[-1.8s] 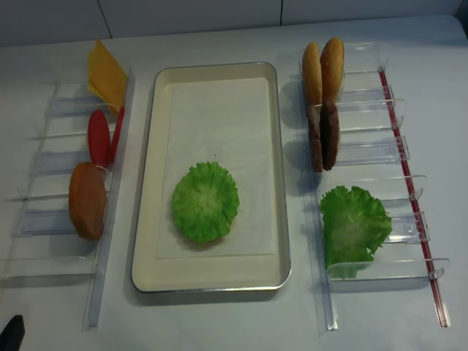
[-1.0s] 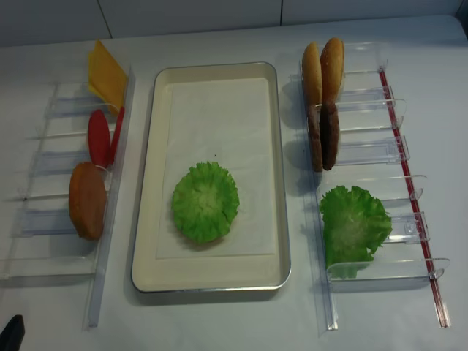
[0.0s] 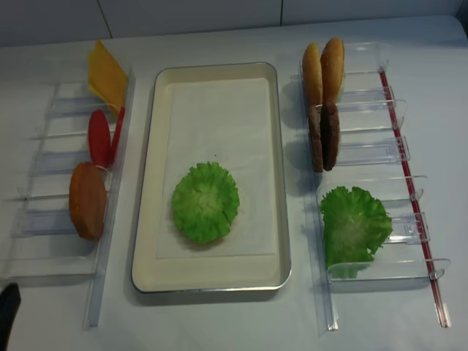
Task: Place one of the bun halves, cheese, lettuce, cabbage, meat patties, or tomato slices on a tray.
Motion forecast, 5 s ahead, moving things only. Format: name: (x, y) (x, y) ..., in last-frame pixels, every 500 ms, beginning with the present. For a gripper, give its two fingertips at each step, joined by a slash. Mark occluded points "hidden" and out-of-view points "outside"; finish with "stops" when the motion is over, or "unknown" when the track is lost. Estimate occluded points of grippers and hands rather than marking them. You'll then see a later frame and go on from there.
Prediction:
red tomato slice: (116, 136) (116, 136) (116, 136) (116, 136) (116, 136) (116, 136) (116, 136) (115, 137) (141, 149) (167, 162) (187, 173)
black robot gripper: (15, 284)/(17, 295) (49, 159)/(44, 206) (107, 121)/(117, 150) (108, 148)/(125, 144) (112, 146)/(130, 153) (115, 143)/(136, 162) (113, 137)/(135, 156) (113, 134)/(120, 136) (140, 141)/(147, 141) (167, 148)/(174, 147) (183, 155)/(188, 153)

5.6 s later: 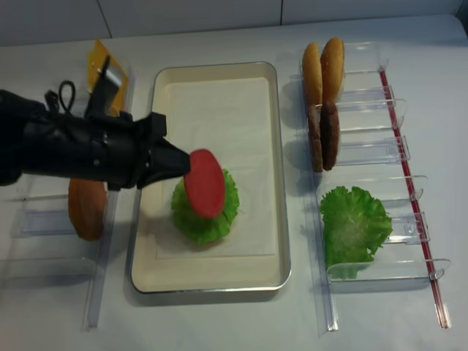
red tomato slice: (204, 184) (206, 196) (210, 186) (209, 196) (207, 198) stops
black robot gripper: (189, 166)/(189, 161) (191, 179)/(193, 174) (195, 171)/(196, 165) (190, 184)/(194, 177) (183, 185)/(199, 171) (168, 156)/(197, 140) (120, 119)/(140, 115) (77, 108)/(88, 112) (54, 199)/(62, 195) (32, 290)/(35, 278) (33, 311)/(35, 299)

